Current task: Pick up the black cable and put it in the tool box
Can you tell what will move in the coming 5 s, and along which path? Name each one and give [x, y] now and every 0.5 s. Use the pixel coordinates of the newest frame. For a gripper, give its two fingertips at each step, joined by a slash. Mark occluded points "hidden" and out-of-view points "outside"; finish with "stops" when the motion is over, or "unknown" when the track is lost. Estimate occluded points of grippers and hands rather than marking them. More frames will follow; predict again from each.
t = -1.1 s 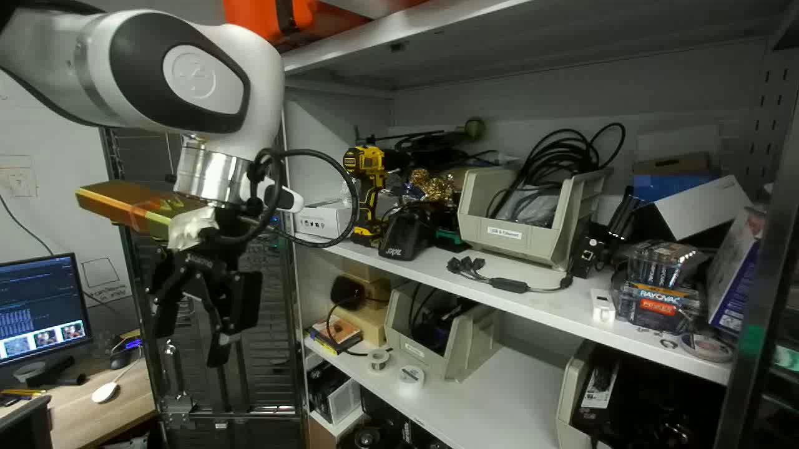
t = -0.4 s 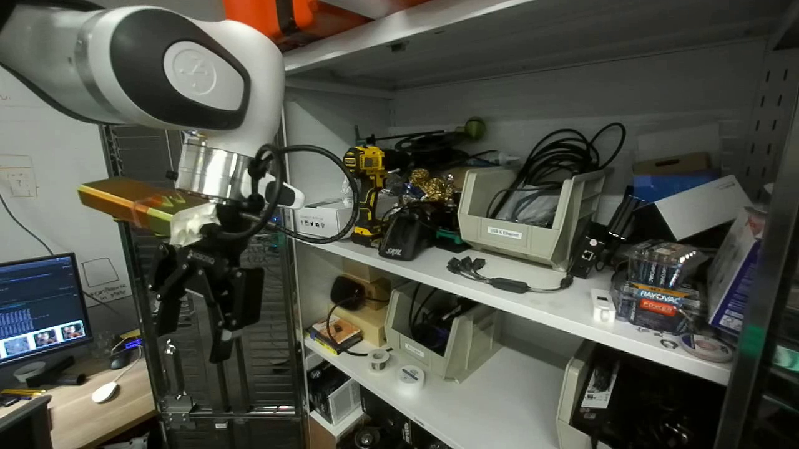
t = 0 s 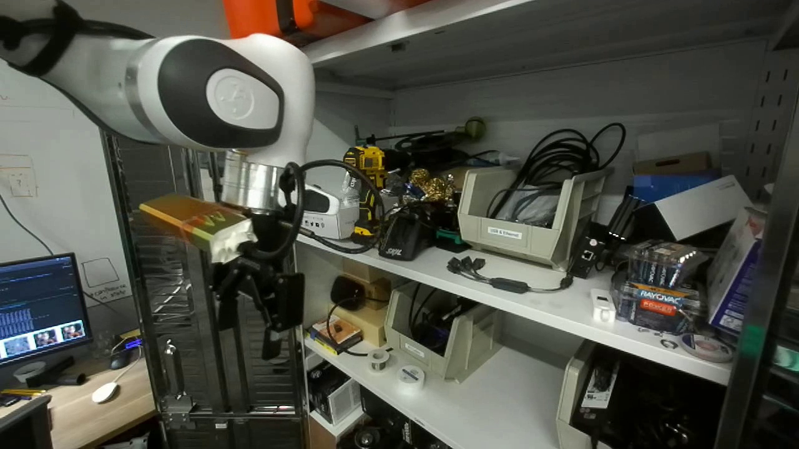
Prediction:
black cable with adapters: [506, 278] [506, 278] [506, 278] [506, 278] [506, 278] [501, 279] [474, 277] [464, 243] [453, 208] [469, 207] [485, 205]
gripper: [270, 353]/[228, 327] [388, 317]/[355, 295] [465, 276]/[441, 256] [512, 281]/[493, 260] [521, 304]/[508, 280] [508, 296]/[502, 282] [491, 289]/[487, 281] [445, 255]/[441, 248] [470, 202]/[464, 197] [523, 190]/[518, 180] [532, 171]/[528, 160]

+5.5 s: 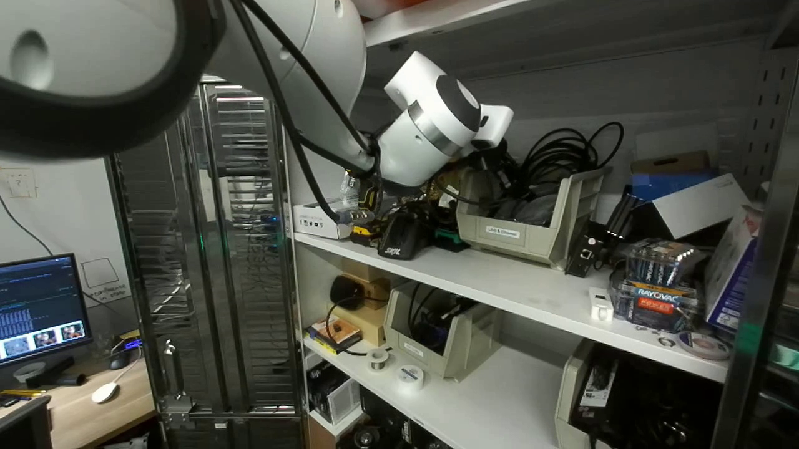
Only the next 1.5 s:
gripper: [533, 198]/[528, 187] [507, 190]/[492, 167] [466, 185]/[451, 163] [445, 206]/[429, 190]

